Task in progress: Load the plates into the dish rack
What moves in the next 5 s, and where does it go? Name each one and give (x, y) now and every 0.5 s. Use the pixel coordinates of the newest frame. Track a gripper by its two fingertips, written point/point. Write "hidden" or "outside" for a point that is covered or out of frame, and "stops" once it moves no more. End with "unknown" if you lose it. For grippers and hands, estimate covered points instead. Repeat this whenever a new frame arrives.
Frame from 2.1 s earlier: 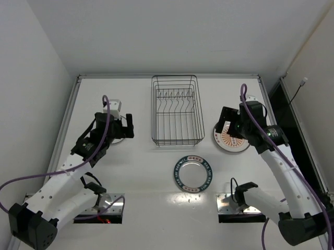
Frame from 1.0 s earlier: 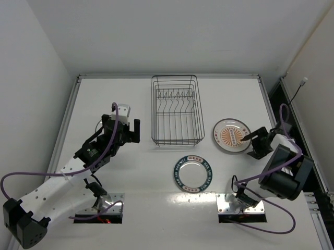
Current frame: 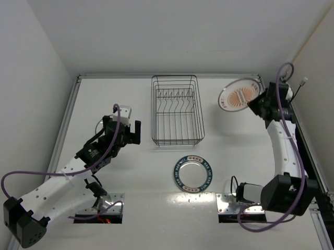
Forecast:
orange sunburst plate: (240, 95) (206, 79) (195, 89) (192, 93) stops
white plate with thin dark rings: (112, 129) (112, 129) (112, 129) (112, 129) (112, 129) (112, 129) (111, 129) (114, 117) (142, 80) (186, 75) (189, 83)
robot's left gripper: (120, 127)/(139, 130) (120, 127)/(139, 131) (121, 128)/(140, 132) (121, 128)/(140, 132) (117, 130)/(137, 133) (113, 126)/(131, 126) (125, 128)/(130, 129) (124, 126)/(124, 126) (143, 62)/(143, 62) (182, 66)/(182, 66) (188, 76)/(188, 76)
robot's right gripper: (249, 102)/(249, 102) (215, 82)/(215, 82) (207, 84)/(207, 84) (196, 92)/(196, 91) (193, 89)/(201, 88) (197, 143)/(205, 142) (208, 142)/(216, 141) (214, 148)/(222, 146) (216, 149)/(224, 148) (221, 153)/(229, 152) (229, 157)/(237, 156)

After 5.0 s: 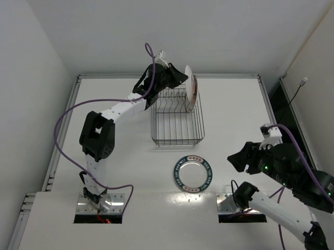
white plate with thin dark rings: (189, 83) (186, 85) (185, 84) (184, 81) (184, 84) (183, 93) (186, 96) stops
green-rimmed plate: (193, 174) (193, 174) (193, 174) (193, 174) (193, 174) (193, 174) (193, 174) (193, 174) (189, 168) (198, 153) (201, 107)
robot's left gripper: (188, 76)/(188, 76) (185, 78)/(185, 78) (185, 78)/(185, 78) (184, 73)/(184, 73) (185, 76)/(185, 76) (183, 88)/(183, 88) (180, 89)/(191, 87) (157, 89)/(174, 94) (116, 113)/(136, 117) (105, 122)/(126, 122) (104, 122)/(125, 121)
robot's right gripper: (229, 157)/(237, 156) (231, 159)/(240, 158) (232, 159)/(240, 159) (232, 159)/(240, 159) (232, 159)/(240, 159) (232, 160)/(241, 160) (221, 162)/(232, 164) (206, 178)/(214, 184) (201, 178)/(201, 178) (215, 166)/(215, 166) (213, 106)/(213, 106)

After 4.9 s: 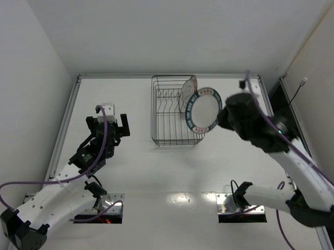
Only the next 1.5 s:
green-rimmed plate: (204, 110) (187, 93) (183, 88) (180, 95)
robot's right gripper: (218, 115)/(218, 115) (196, 89)/(196, 89) (193, 81)/(193, 81) (186, 87)/(188, 86)

